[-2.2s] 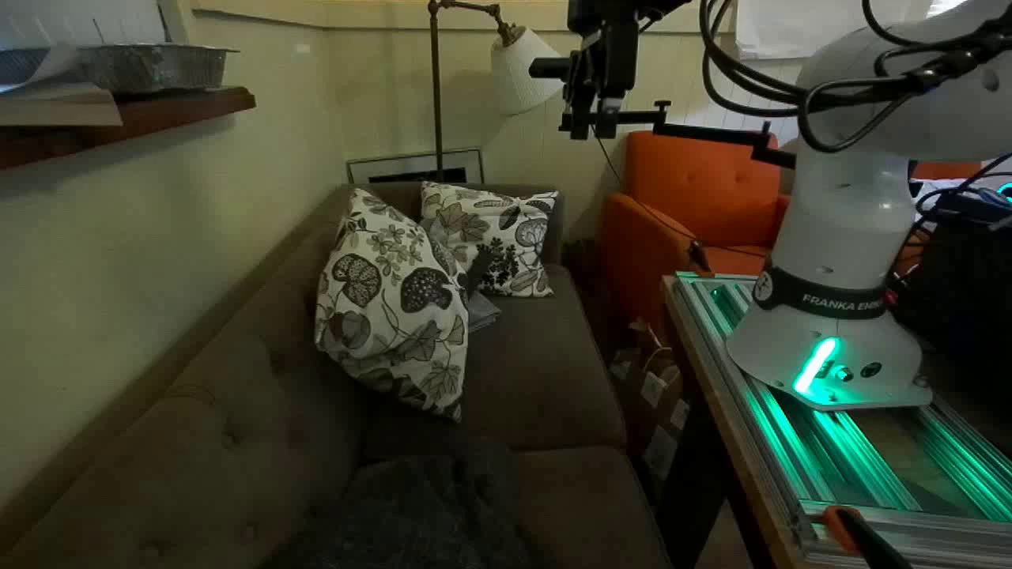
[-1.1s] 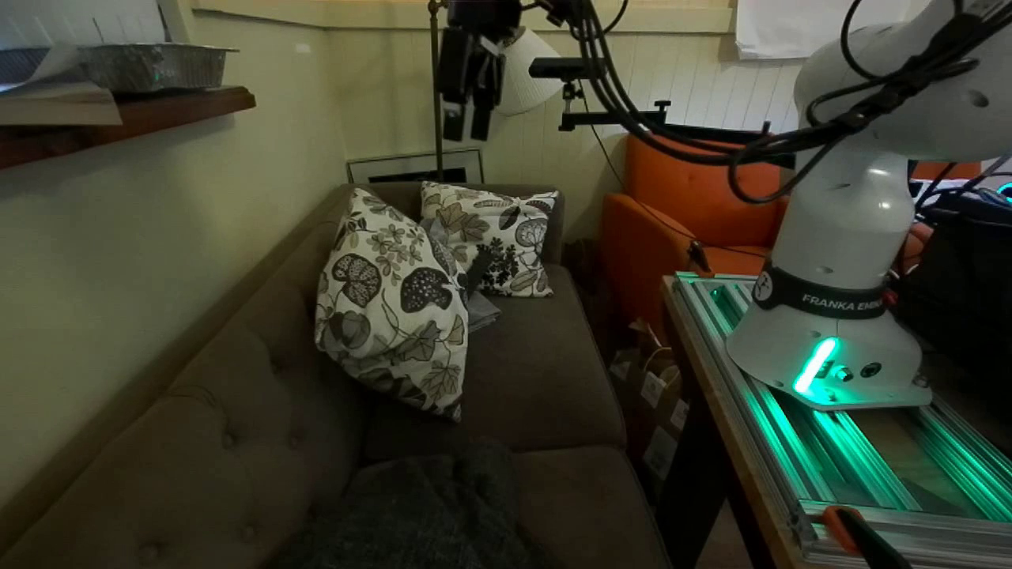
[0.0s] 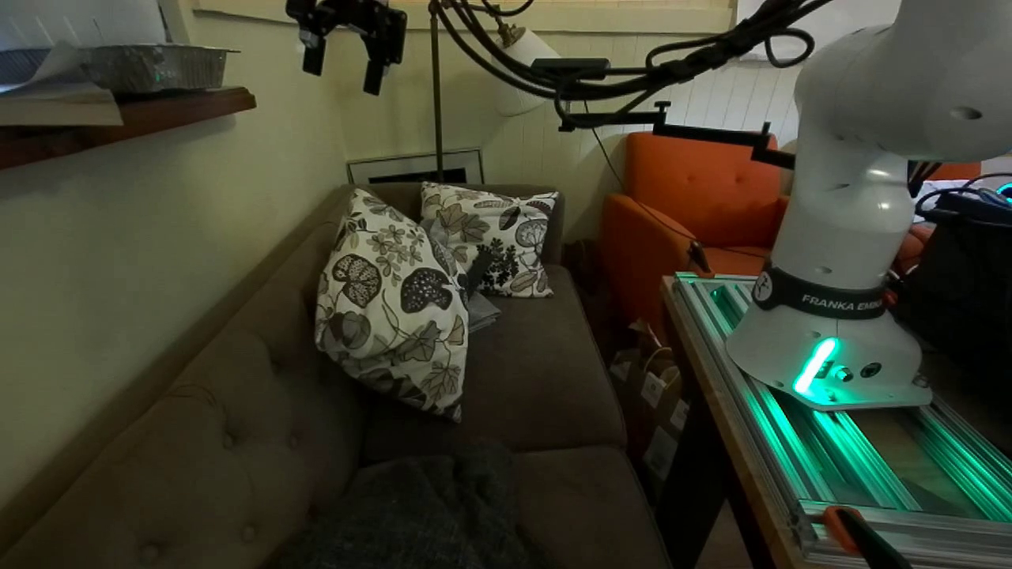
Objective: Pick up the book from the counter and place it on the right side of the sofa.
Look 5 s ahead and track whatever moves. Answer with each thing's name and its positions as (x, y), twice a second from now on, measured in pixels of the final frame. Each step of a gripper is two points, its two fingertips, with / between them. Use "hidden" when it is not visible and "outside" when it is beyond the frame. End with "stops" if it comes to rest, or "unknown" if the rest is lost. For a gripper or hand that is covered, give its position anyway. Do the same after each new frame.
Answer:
gripper: (369, 92)/(314, 74) (365, 96)/(308, 79) (336, 90)/(269, 69) (291, 79)/(213, 47) (213, 78)/(122, 28) (150, 77)/(47, 19) (140, 101)/(39, 49) (153, 132)/(58, 87) (148, 124)/(52, 73) (117, 136)/(18, 72) (122, 161)/(29, 100)

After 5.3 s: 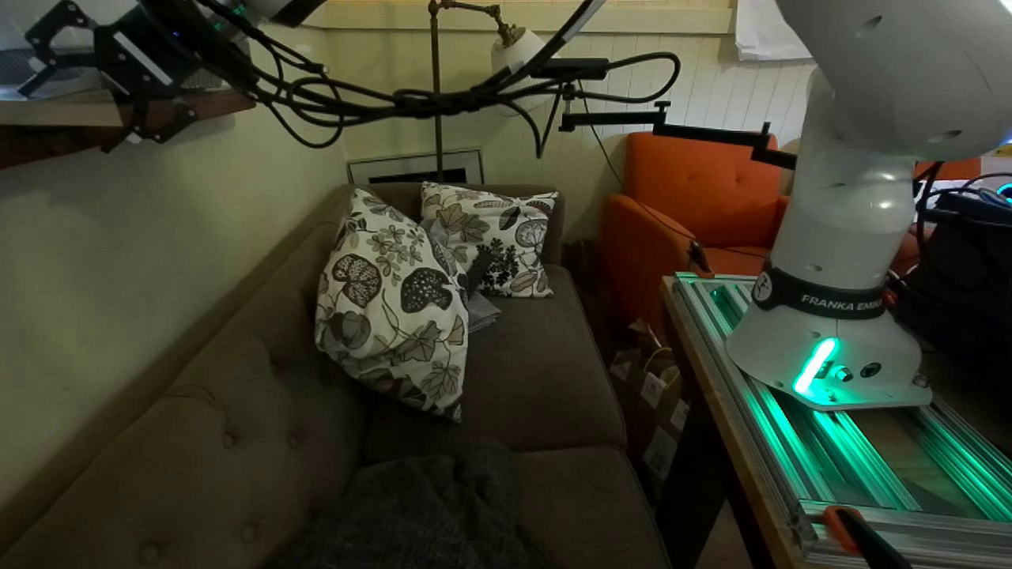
thin white paper book: (47, 98) (45, 91) (45, 65) (60, 28) (170, 59) (280, 90) (371, 114) (398, 122) (403, 133) (408, 146) (405, 162)
gripper: (105, 151)/(30, 100) (77, 111)/(50, 91) (74, 79)/(45, 58) (84, 11)/outside outside (330, 72)/(313, 59) (388, 123)/(376, 114) (402, 128)/(391, 120) (406, 138)/(397, 130) (404, 147)/(397, 140) (400, 159)/(394, 152)

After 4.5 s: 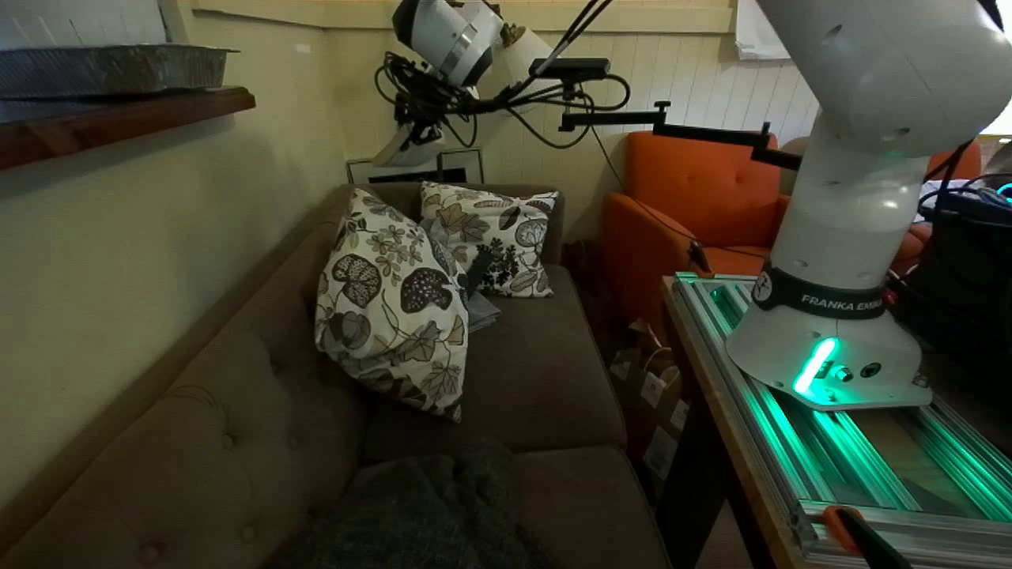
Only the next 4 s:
thin white paper book: (408, 147) (404, 164) (405, 192) (413, 213) (421, 220) (432, 231) (443, 245) stops
gripper: (403, 149)/(397, 141) (400, 160)/(394, 153) (396, 191)/(391, 184) (403, 210)/(398, 204) (418, 230)/(408, 217) (441, 206)/(418, 189) (446, 180)/(414, 172) (445, 157)/(405, 154) (488, 119)/(447, 120)

